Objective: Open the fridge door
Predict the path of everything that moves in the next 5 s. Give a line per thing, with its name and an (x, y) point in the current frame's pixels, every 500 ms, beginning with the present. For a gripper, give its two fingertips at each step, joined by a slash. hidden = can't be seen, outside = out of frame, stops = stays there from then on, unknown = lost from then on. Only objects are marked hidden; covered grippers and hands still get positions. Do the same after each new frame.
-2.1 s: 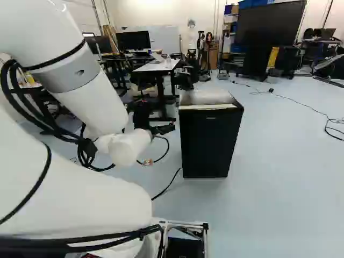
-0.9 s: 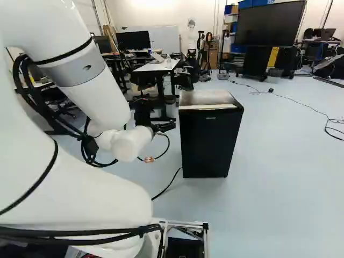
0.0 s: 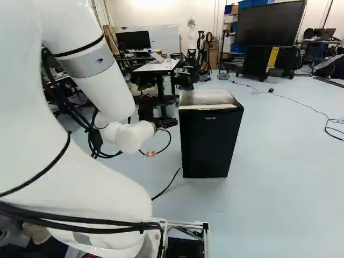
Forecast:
robot's right gripper: (152, 118)/(174, 120) (154, 118)/(176, 120) (157, 122)/(178, 124) (159, 123)/(179, 127) (161, 119)/(181, 124) (164, 119)/(183, 125) (168, 120)/(185, 126) (171, 121)/(187, 127) (175, 121)/(190, 129) (178, 119)/(191, 127) (175, 117)/(189, 125)

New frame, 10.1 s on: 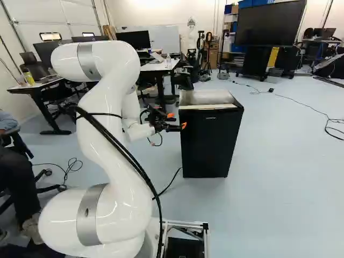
black mini fridge door: (209, 142) (209, 142) (209, 142) (210, 146) (211, 149) (213, 153) (215, 154) (215, 155) (215, 155) stops
robot's right gripper: (174, 115)/(187, 124) (177, 115)/(189, 124) (180, 115)/(192, 125) (184, 120)/(195, 130) (186, 124)/(198, 135) (189, 131)/(202, 143) (193, 135)/(205, 148) (195, 135)/(207, 149) (198, 135)/(209, 150) (202, 135)/(212, 152) (204, 136)/(213, 154)

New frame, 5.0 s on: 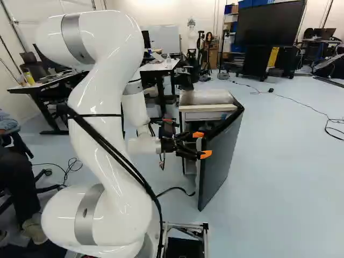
black mini fridge door: (217, 157) (218, 158) (220, 159) (223, 161) (228, 163) (233, 165) (237, 166) (241, 167) stops
robot's right gripper: (204, 136)/(213, 154) (205, 138)/(213, 156) (212, 139)/(218, 159) (221, 139)/(225, 160) (229, 143)/(230, 164) (237, 147)/(235, 169) (243, 146)/(239, 169) (248, 146)/(243, 169) (245, 152)/(241, 176) (235, 156)/(234, 180) (222, 155)/(225, 178)

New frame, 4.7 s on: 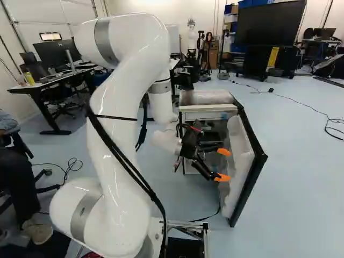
robot's right gripper: (230, 156)/(230, 180) (218, 154)/(222, 177) (217, 153)/(222, 175) (215, 150)/(222, 171) (210, 143)/(220, 163) (201, 135)/(215, 152) (188, 127)/(205, 140) (173, 122)/(193, 131) (161, 121)/(183, 126) (153, 122)/(176, 124) (149, 123)/(172, 124)

